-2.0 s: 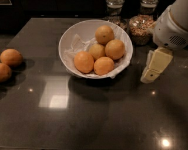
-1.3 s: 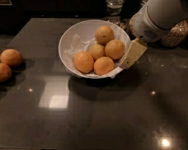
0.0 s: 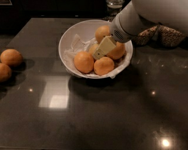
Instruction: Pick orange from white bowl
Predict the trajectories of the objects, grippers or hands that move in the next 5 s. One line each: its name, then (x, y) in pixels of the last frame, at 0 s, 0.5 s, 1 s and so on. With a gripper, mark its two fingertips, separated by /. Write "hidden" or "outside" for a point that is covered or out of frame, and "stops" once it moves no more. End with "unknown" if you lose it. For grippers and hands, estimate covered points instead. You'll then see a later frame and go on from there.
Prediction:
robot gripper: (95, 57)/(110, 23) (89, 48)/(107, 21) (88, 45)/(106, 22) (88, 44)/(106, 22) (87, 44)/(106, 23) (88, 43)/(106, 24) (89, 42)/(107, 25) (89, 42)/(107, 25) (89, 43)/(108, 26) (90, 43)/(107, 27) (91, 43)/(107, 28)

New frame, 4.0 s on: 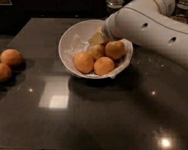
orange: (104, 35) (104, 35) (104, 35) (103, 35) (103, 35) (103, 32) (103, 30) (101, 29) (102, 30) (114, 34) (119, 34)
robot gripper: (89, 43)/(108, 26) (90, 43)/(107, 27) (91, 43)/(107, 28) (94, 41)/(106, 29) (94, 41)/(106, 29) (93, 39)/(105, 27) (93, 37)/(105, 24) (92, 36)/(103, 23) (93, 39)/(104, 23) (104, 43)/(115, 26) (108, 45)/(121, 24)

